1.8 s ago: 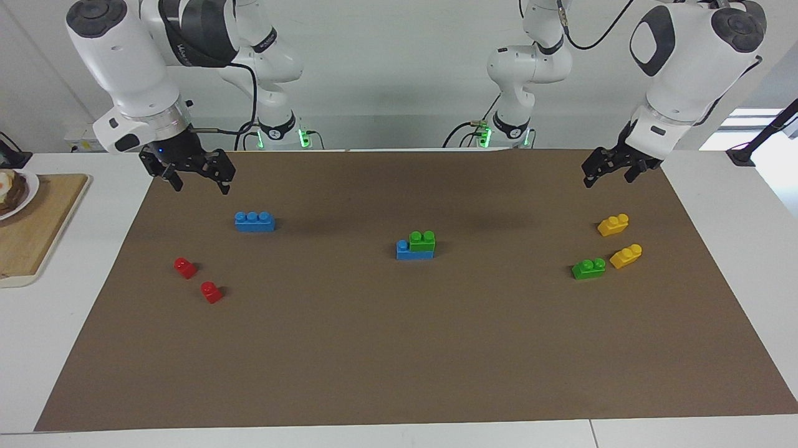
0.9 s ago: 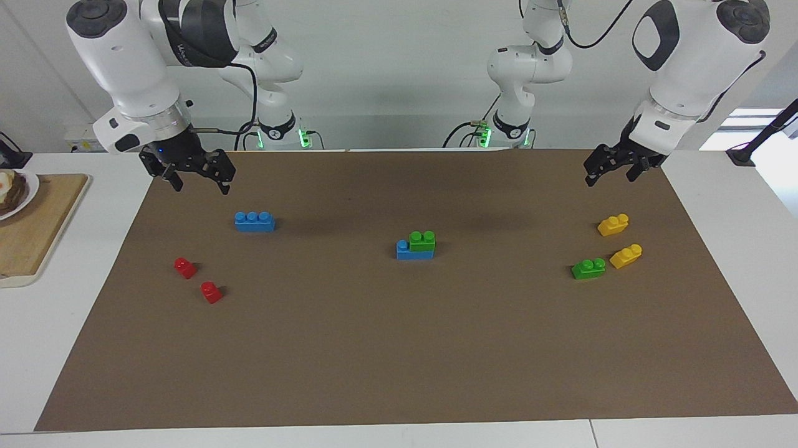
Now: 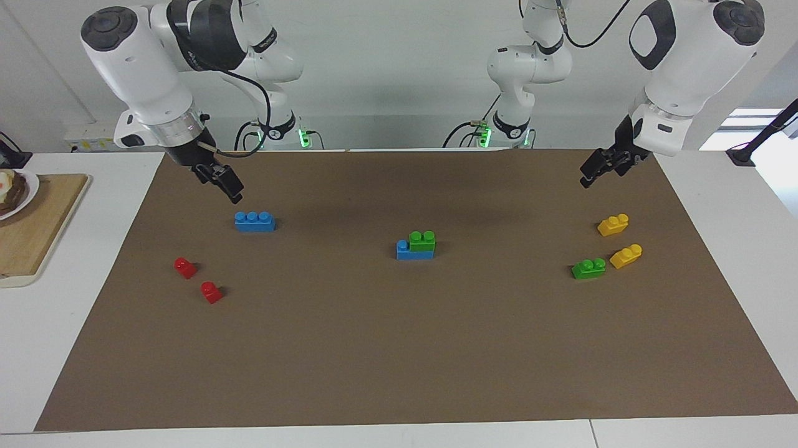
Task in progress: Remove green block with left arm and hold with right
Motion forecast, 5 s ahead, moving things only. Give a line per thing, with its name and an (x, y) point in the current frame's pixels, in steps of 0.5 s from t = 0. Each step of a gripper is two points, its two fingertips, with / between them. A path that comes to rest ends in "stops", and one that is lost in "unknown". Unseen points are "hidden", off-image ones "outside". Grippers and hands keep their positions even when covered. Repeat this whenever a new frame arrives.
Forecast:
robot's left gripper: (587, 184)/(619, 173) (576, 198)/(594, 177) (550, 207)/(556, 181) (538, 219)/(536, 189) (517, 227)/(511, 195) (490, 234)/(477, 203) (457, 235)/(441, 206) (436, 244)/(422, 216) (435, 251)/(420, 224) (431, 254)/(417, 227) (428, 254)/(415, 227)
robot's right gripper: (209, 181)/(237, 200) (251, 178)/(263, 205) (302, 191)/(304, 223) (343, 204)/(344, 236) (367, 212)/(367, 242) (381, 217)/(381, 246) (387, 231)/(387, 259) (395, 234)/(394, 262) (399, 238)/(399, 264) (404, 237)/(402, 264) (408, 237)/(407, 261)

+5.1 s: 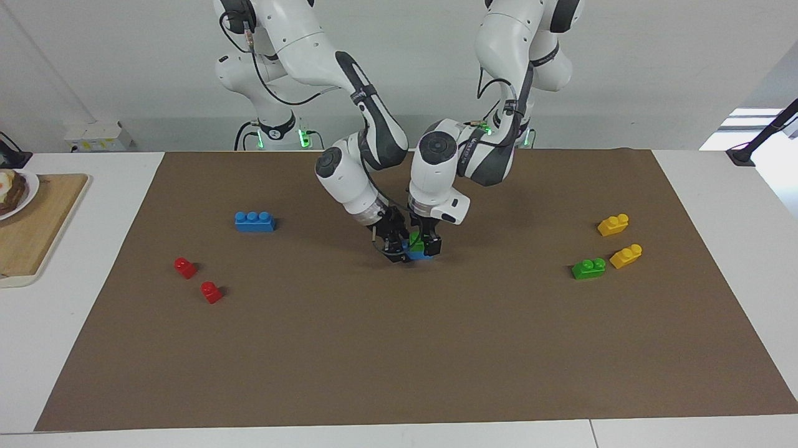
green block: (420, 240) (419, 238) (420, 236) (427, 232) (476, 199) (552, 187) (581, 197) (580, 210) (566, 222) stops
long blue block: (415, 250) (415, 249) (416, 248) (415, 250) (408, 251) (326, 251) (274, 251) (263, 254) (259, 259) (259, 261) (263, 265)
robot's left gripper: (428, 254)/(415, 227) (422, 248)/(417, 237) (423, 247)/(418, 237) (436, 238)/(432, 228) (476, 209)/(475, 198) (548, 196)/(552, 186) (581, 201)/(589, 195) (568, 216)/(578, 214) (557, 225)/(568, 223) stops
robot's right gripper: (408, 239)/(407, 261) (408, 245)/(407, 259) (408, 247)/(408, 258) (407, 248)/(407, 258) (403, 250)/(403, 261) (324, 250)/(322, 262) (258, 249)/(255, 262) (259, 254)/(256, 266) (255, 256)/(253, 268) (256, 261)/(254, 272) (259, 263)/(257, 274)

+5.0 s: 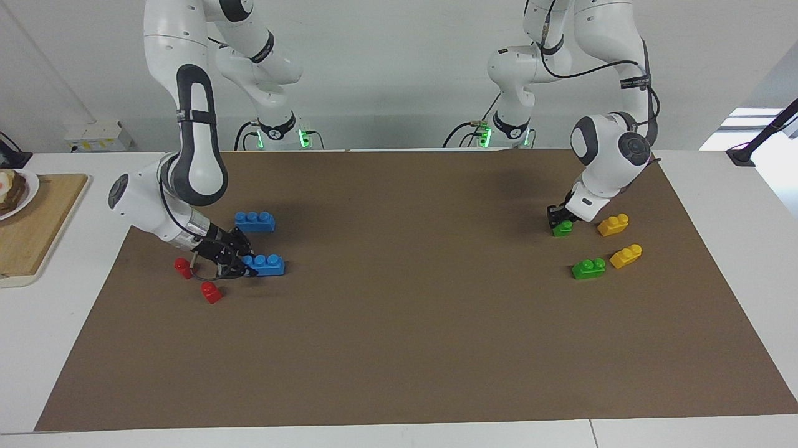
robot's left gripper: (553, 227)/(563, 226) (551, 226)/(571, 225) (565, 228)/(596, 225) (590, 210)/(622, 206) (611, 186)/(647, 181) (608, 182)/(644, 177) (606, 177)/(644, 173) (604, 180)/(642, 177) (598, 179)/(637, 177) stops
robot's right gripper: (259, 263)/(257, 274) (259, 263)/(258, 274) (258, 258)/(255, 279) (254, 243)/(249, 272) (233, 230)/(229, 258) (214, 217)/(224, 239) (193, 205)/(224, 214) (173, 207)/(212, 210) (168, 205)/(208, 208) stops

